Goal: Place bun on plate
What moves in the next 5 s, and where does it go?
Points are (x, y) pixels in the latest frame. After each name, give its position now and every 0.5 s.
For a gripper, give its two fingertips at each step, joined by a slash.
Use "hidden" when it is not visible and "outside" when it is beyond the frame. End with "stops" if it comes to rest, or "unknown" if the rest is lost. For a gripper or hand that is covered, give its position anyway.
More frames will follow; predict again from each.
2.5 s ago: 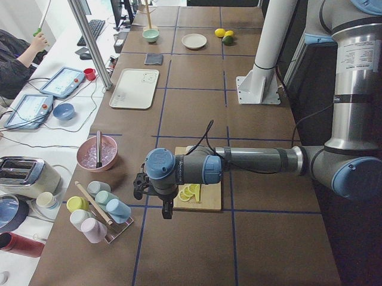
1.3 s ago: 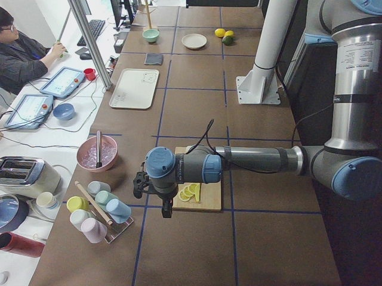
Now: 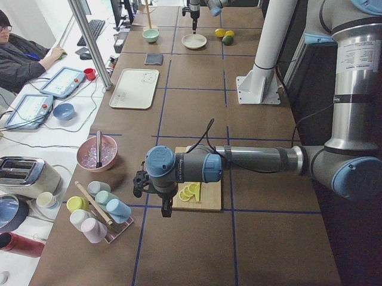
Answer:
round cream plate: (194, 41) (194, 41) (194, 41) (194, 41) (192, 39) (190, 48) (187, 61) (185, 74) (187, 81) (189, 84) (189, 85)
robot's right gripper: (195, 34)/(196, 29) (196, 37)/(197, 31) (196, 38)/(197, 32) (196, 38)/(196, 35) (194, 34)/(194, 34) (187, 30)/(187, 30) (180, 45)/(181, 45) (185, 67)/(185, 67) (190, 75)/(190, 75) (192, 76)/(192, 76) (190, 75)/(192, 72)

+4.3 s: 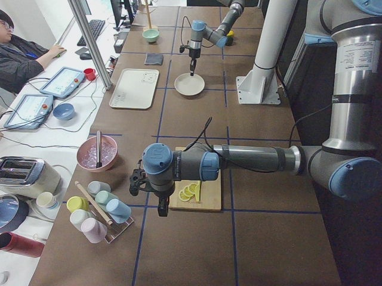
small white bun: hidden hidden hidden hidden (192, 151) (192, 151) (192, 151) (192, 151) (191, 150) (189, 148) (186, 145)
robot's left gripper: (166, 212)/(168, 189) (165, 210)/(168, 188) (159, 193)/(163, 172) (168, 161)/(171, 143) (182, 157)/(183, 141) (191, 155)/(191, 141) (194, 156)/(195, 142) (194, 158)/(195, 145) (193, 156)/(194, 147) (193, 154)/(193, 150) (189, 149)/(189, 146)
robot's right gripper: (192, 76)/(192, 76) (191, 76)/(192, 74) (187, 67)/(189, 63) (181, 54)/(183, 48) (177, 40)/(178, 34) (178, 31)/(178, 25) (179, 28)/(178, 22) stops

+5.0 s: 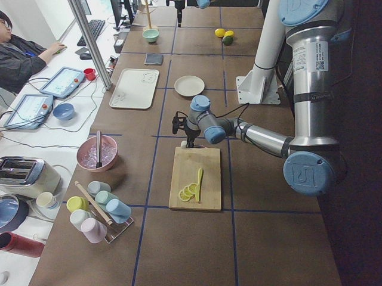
small white bun: (186, 145) (188, 121) (190, 97) (191, 85) (191, 82) (189, 84) (189, 86) stops
robot's left gripper: (189, 148)/(189, 145) (183, 125)/(183, 123) (190, 97)/(189, 94) (196, 85)/(195, 82) (192, 84)/(191, 82) (191, 87)/(190, 84) (191, 89)/(190, 82) (185, 87)/(184, 78) (165, 101)/(166, 90) (146, 132)/(150, 118) (143, 177)/(149, 159)
robot's right gripper: (179, 28)/(179, 22) (180, 28)/(179, 22) (181, 27)/(180, 21) (182, 25)/(181, 19) (184, 19)/(183, 13) (186, 12)/(185, 7) (188, 9)/(188, 4) (190, 7)/(190, 2) (191, 5)/(190, 0) (192, 6)/(192, 2) (193, 6)/(192, 2)

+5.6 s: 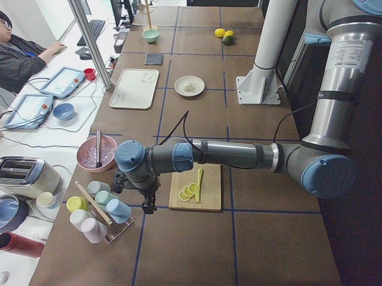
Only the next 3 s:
robot's left gripper: (156, 210)/(160, 187) (175, 212)/(177, 189) (176, 210)/(180, 188) (174, 213)/(178, 190) stops

